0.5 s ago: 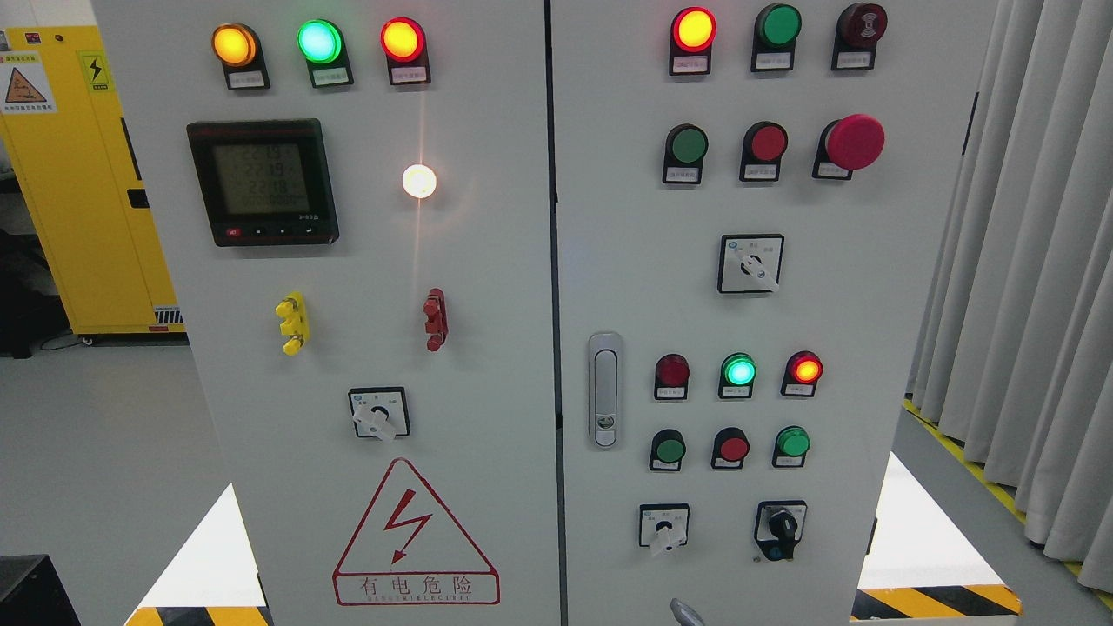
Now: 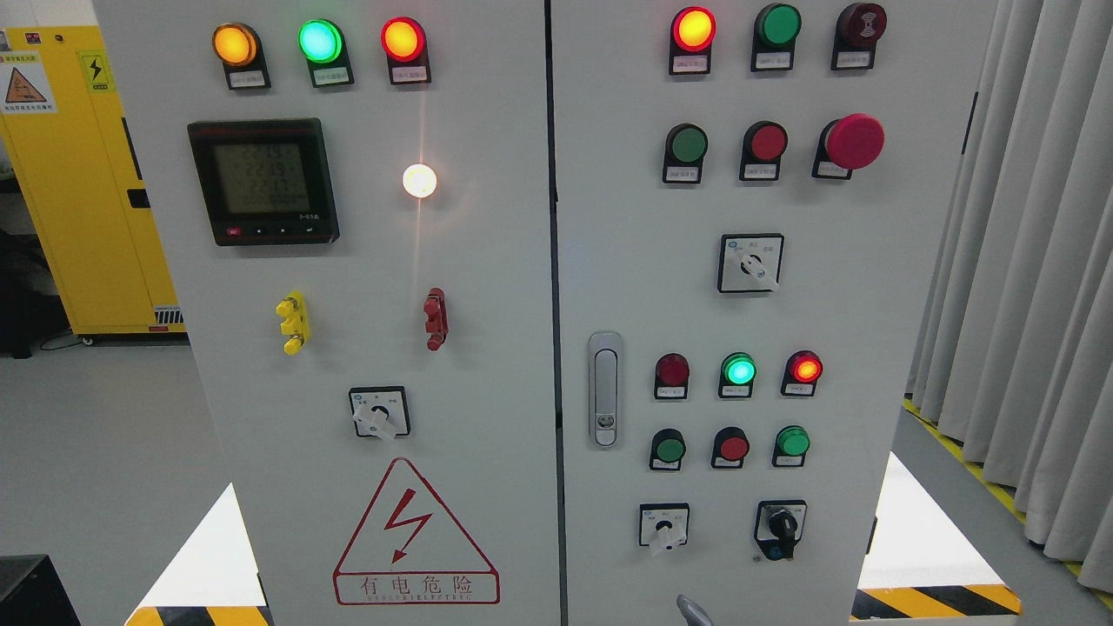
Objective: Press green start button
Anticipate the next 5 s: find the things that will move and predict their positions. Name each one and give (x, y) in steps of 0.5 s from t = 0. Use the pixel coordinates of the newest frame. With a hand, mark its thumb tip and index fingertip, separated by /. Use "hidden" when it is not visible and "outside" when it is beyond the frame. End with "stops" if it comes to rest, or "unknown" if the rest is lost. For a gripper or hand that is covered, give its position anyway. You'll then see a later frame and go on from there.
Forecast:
robot hand: (689, 624)/(682, 598) (685, 624)/(678, 602) (682, 624)/(675, 605) (684, 624)/(677, 603) (697, 624)/(690, 574) (711, 608)/(704, 524) (718, 569)/(710, 480) (711, 548)/(698, 464) (702, 542)/(688, 460) (697, 537)/(683, 457) (692, 536)/(680, 456)

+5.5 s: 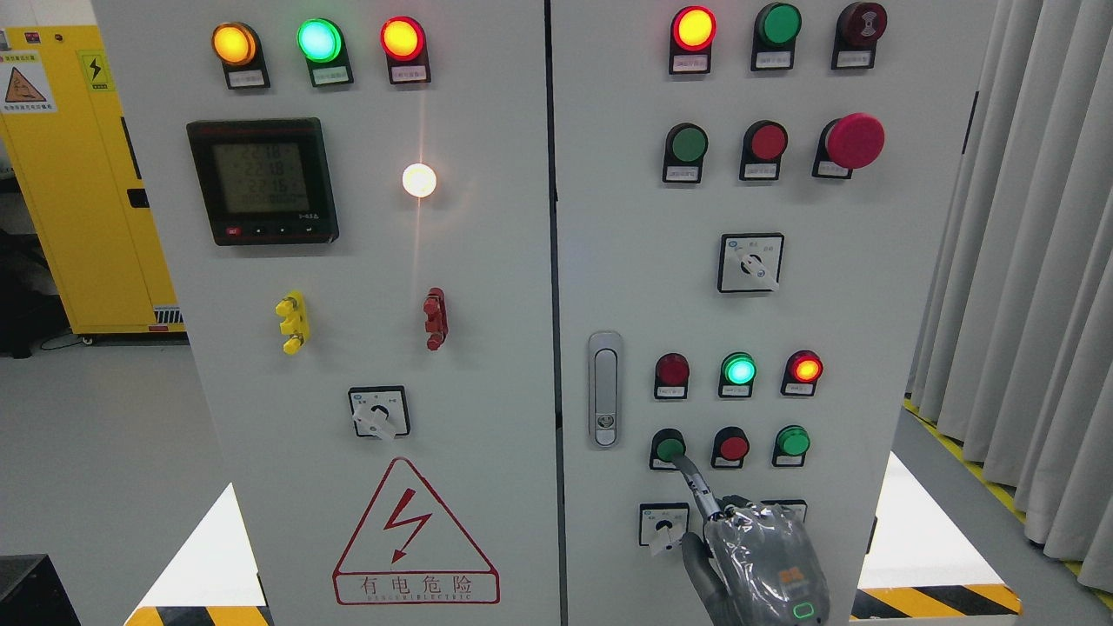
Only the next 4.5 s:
robot hand: (689, 536)/(675, 456) (689, 531)/(675, 453) (689, 527)/(675, 450) (687, 527)/(675, 450) (687, 529)/(675, 452) (689, 530)/(678, 454) (704, 528)/(682, 465) (700, 549)/(687, 477) (685, 585)/(694, 490) (673, 614)/(699, 501)

